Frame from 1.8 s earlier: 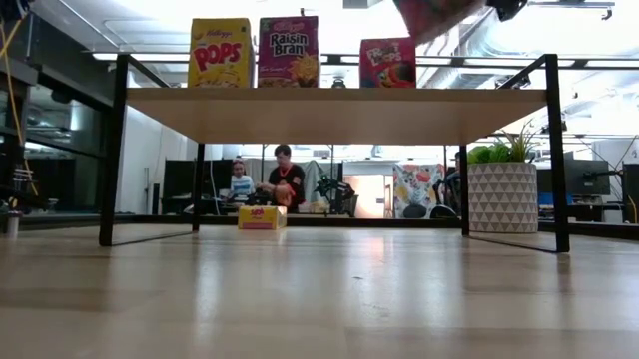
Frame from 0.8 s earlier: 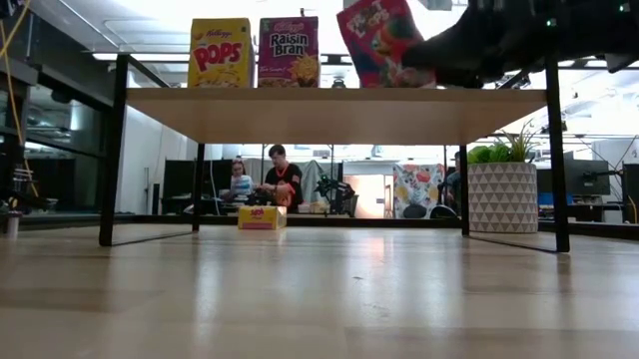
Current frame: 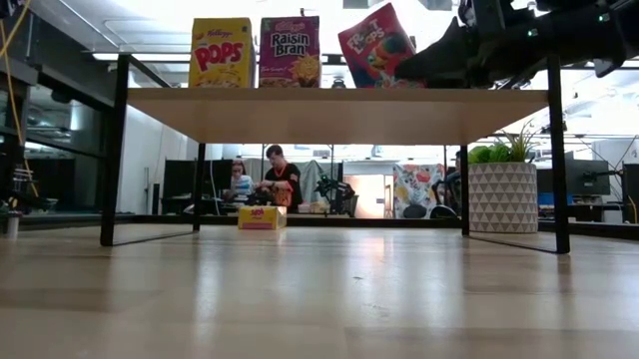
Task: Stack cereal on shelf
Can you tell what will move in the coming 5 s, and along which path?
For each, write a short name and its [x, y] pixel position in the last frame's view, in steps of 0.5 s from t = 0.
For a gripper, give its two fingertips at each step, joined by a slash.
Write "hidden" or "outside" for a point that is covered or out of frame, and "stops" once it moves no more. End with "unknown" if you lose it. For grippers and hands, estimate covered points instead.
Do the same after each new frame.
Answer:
red Froot Loops cereal box: [382, 53] [382, 52] [393, 51] stops
robot's left gripper: outside outside outside outside outside outside [215, 10]/[229, 7] [227, 134]/[242, 131] [236, 179]/[250, 174] [237, 187]/[251, 181] [240, 198]/[254, 193]
robot's right gripper: [395, 76]/[397, 86] [396, 74]/[396, 85] [396, 69]/[397, 89] [418, 48]/[414, 73] outside/[429, 21] outside/[430, 11] outside/[430, 26] [439, 7]/[430, 38] [439, 11]/[430, 38] [436, 17]/[430, 41] [436, 17]/[430, 41]

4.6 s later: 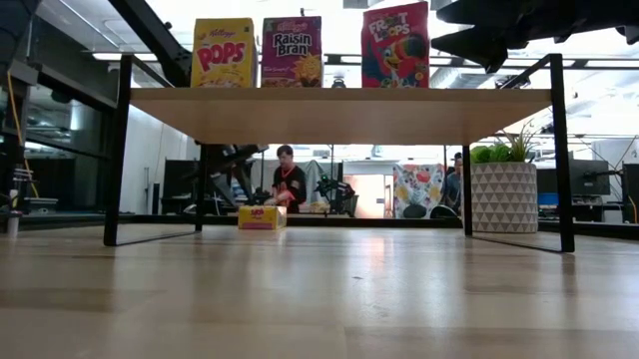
yellow Pops cereal box: [262, 217] [262, 216] [263, 208] [266, 186] hidden [247, 19] hidden hidden hidden [149, 79] [182, 132]
robot's left gripper: [236, 188]/[250, 182] [240, 199]/[254, 194] [247, 186]/[248, 186] [249, 135]/[249, 135] [234, 53]/[234, 53] outside outside outside outside outside [185, 33]/[185, 33]
robot's right gripper: [436, 17]/[430, 41] [436, 17]/[430, 41] [436, 17]/[430, 41] [436, 16]/[430, 41] [436, 16]/[430, 41] [435, 13]/[430, 39] [435, 4]/[430, 31] outside outside/[431, 1] outside/[430, 7] outside/[430, 9]

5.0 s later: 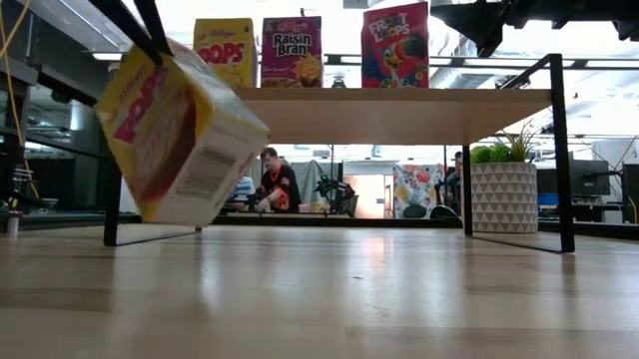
yellow Pops cereal box: [182, 132] [241, 93] [243, 152] [249, 159] [255, 167] stops
robot's left gripper: [185, 33]/[185, 33] [242, 20]/[242, 20] [247, 91]/[247, 91] [251, 106]/[247, 107] [260, 112]/[250, 115] [298, 67]/[258, 89] [285, 45]/[236, 78] [226, 21]/[171, 50] outside outside outside

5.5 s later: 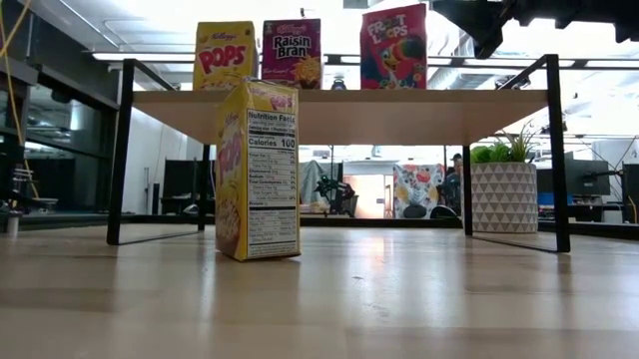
yellow Pops cereal box: [258, 170] [258, 170] [258, 170] [258, 170] [259, 170] [260, 170] [258, 170] [257, 170] [250, 170] [235, 112] [221, 54]
robot's left gripper: outside outside outside outside [316, 54]/[254, 60] [305, 84]/[248, 88] [305, 93]/[252, 93] [294, 108]/[234, 103] [281, 112]/[243, 109] [234, 1]/outside outside

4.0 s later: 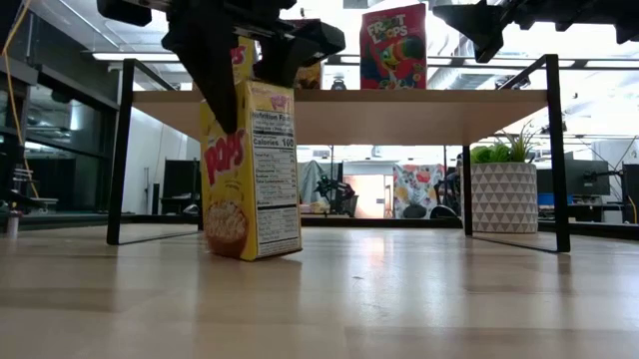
yellow Pops cereal box: [250, 170] [235, 112] [221, 54] [207, 11] [191, 24] [192, 33] [199, 36] [202, 37] stops
robot's left gripper: [281, 112]/[243, 109] [234, 1]/outside outside outside outside [221, 9]/outside [228, 9]/outside [237, 7]/outside outside outside outside
robot's right gripper: outside/[433, 9] outside/[433, 10] outside/[433, 14] outside/[432, 17] outside/[432, 16] outside/[431, 17] outside/[431, 17] outside/[431, 17] outside/[432, 16] outside/[432, 17] outside

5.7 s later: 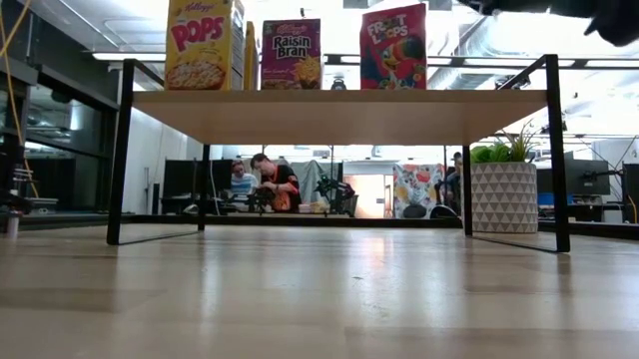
robot's right gripper: outside outside outside outside [302, 53]/[302, 53] [309, 70]/[309, 70] [303, 77]/[303, 77] [298, 86]/[298, 86] [296, 79]/[296, 79] [298, 94]/[298, 94] [296, 103]/[296, 103]

